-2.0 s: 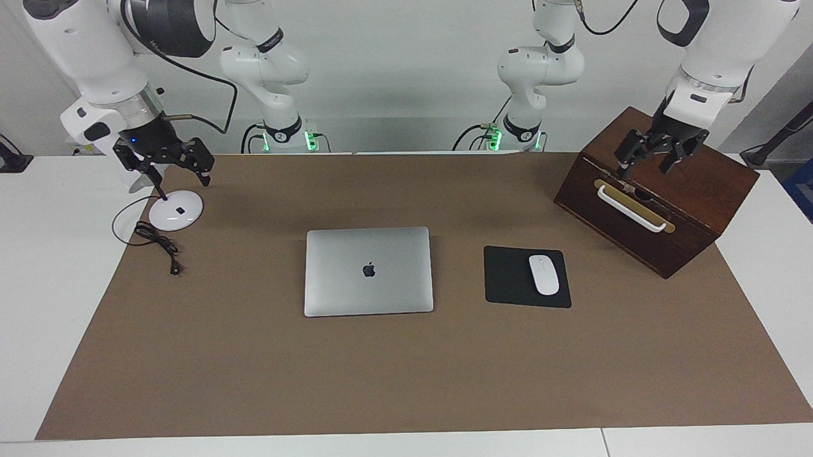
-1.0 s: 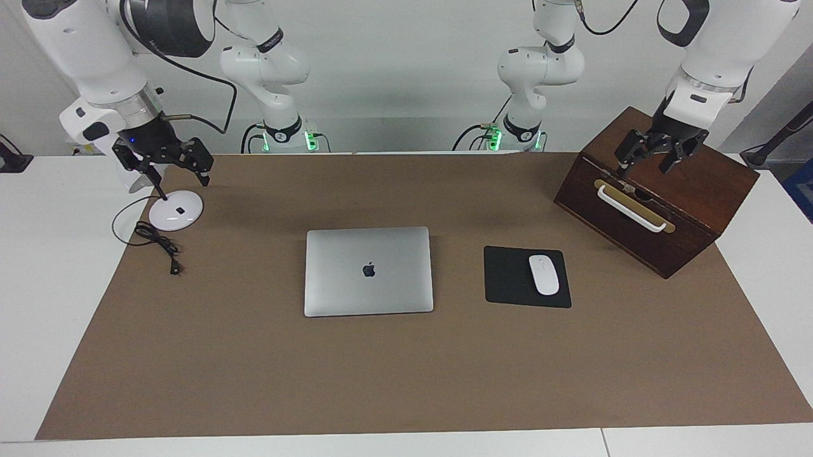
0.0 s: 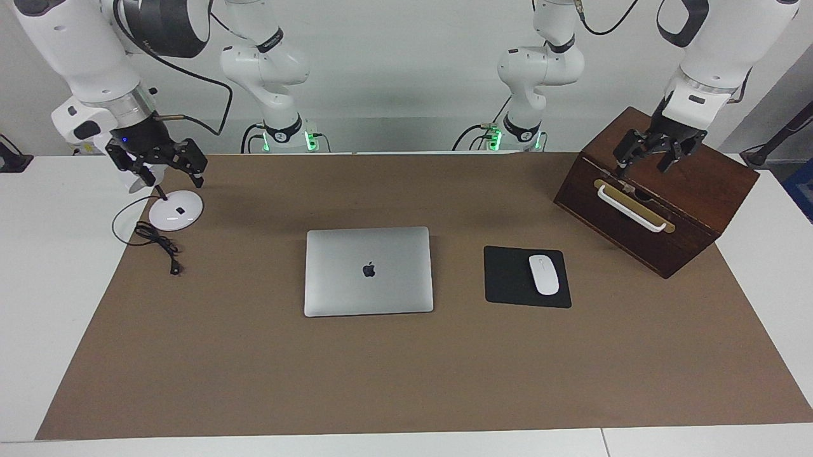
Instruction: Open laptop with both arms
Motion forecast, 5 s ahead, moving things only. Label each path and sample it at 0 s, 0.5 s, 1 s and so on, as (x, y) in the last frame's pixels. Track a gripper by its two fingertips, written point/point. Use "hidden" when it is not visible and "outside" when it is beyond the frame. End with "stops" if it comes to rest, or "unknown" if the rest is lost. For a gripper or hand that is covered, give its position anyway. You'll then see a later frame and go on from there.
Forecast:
robot's left gripper: (622, 173)/(660, 168) (625, 176)/(664, 171) (641, 190)/(655, 188) (659, 193)/(659, 193) (657, 200)/(657, 200) (623, 220)/(623, 220) (557, 229)/(557, 229) (504, 230)/(505, 230) (475, 224)/(475, 224) (452, 219)/(453, 219) (440, 218)/(440, 218)
robot's right gripper: (153, 183)/(198, 184) (153, 183)/(198, 184) (153, 184)/(199, 184) (146, 186)/(192, 185) (146, 186)/(192, 185) (146, 186)/(192, 185) (160, 187)/(202, 188) (205, 202)/(239, 205) (280, 201)/(310, 202) (320, 197)/(345, 196) (338, 197)/(358, 196)

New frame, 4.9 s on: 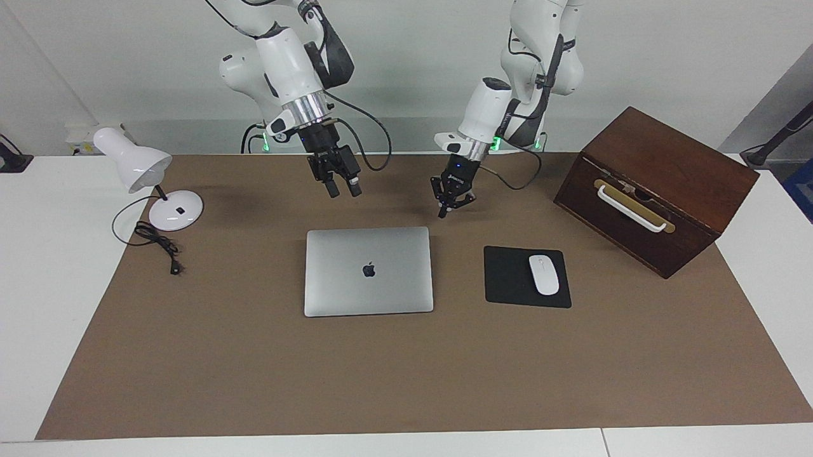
robot's left gripper: (441, 218)/(441, 218) (433, 226)/(434, 226) (429, 231)/(429, 231) (427, 235)/(428, 235) (426, 241)/(426, 241) (425, 245)/(425, 245) stops
robot's right gripper: (337, 197)/(357, 196) (346, 195)/(357, 199) (348, 201)/(359, 207) (360, 213)/(370, 218) (359, 212)/(370, 220) (359, 220)/(370, 228) (358, 228)/(370, 236) (359, 229)/(370, 238) (361, 233)/(373, 241) stops

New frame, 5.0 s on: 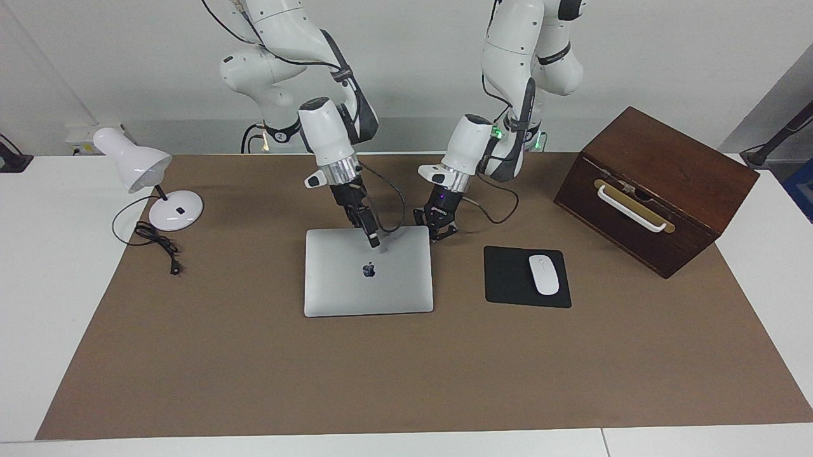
robot's right gripper: (364, 237)/(376, 246) (365, 237)/(377, 246) (371, 236)/(384, 248) (372, 239)/(386, 253) (367, 241)/(382, 257) (359, 244)/(376, 262) (356, 247)/(373, 266) (348, 252)/(366, 271) (335, 259)/(353, 279) (330, 262)/(349, 282) (326, 265)/(345, 286)

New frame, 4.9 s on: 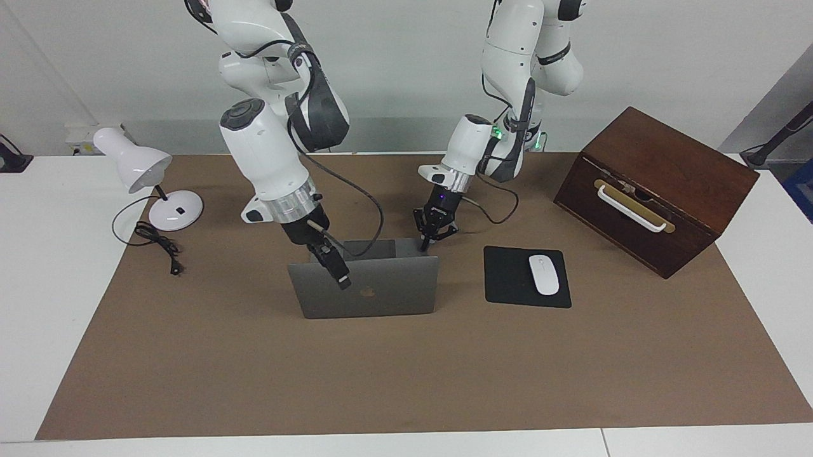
robot's left gripper: (423, 250)/(424, 251) (423, 250)/(424, 251) (423, 250)/(424, 251) (423, 250)/(424, 251) (421, 251)/(422, 251) (418, 249)/(419, 249) (436, 232)/(436, 232) (478, 216)/(478, 216) (533, 195)/(533, 195) (600, 180)/(609, 181) (614, 177)/(651, 174)
robot's right gripper: (327, 265)/(345, 286) (327, 266)/(345, 287) (322, 261)/(343, 281) (282, 224)/(309, 238) (222, 206)/(262, 211) (175, 207)/(222, 206) (145, 207)/(193, 205) (144, 202)/(193, 200) (151, 194)/(199, 192) stops

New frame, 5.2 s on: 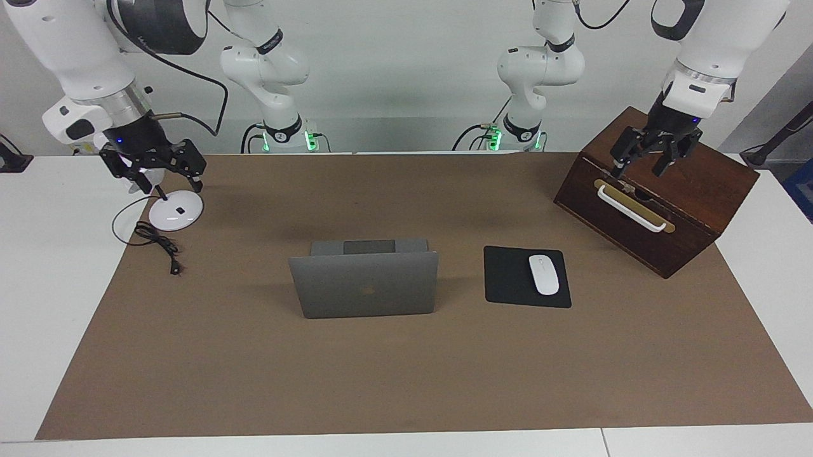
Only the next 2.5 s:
robot's left gripper: (618, 175)/(655, 172) (637, 175)/(674, 169) (634, 187)/(671, 181) (618, 177)/(656, 172) stops
robot's right gripper: (150, 190)/(198, 189) (142, 176)/(190, 174) (141, 176)/(190, 174) (149, 178)/(196, 177) stops

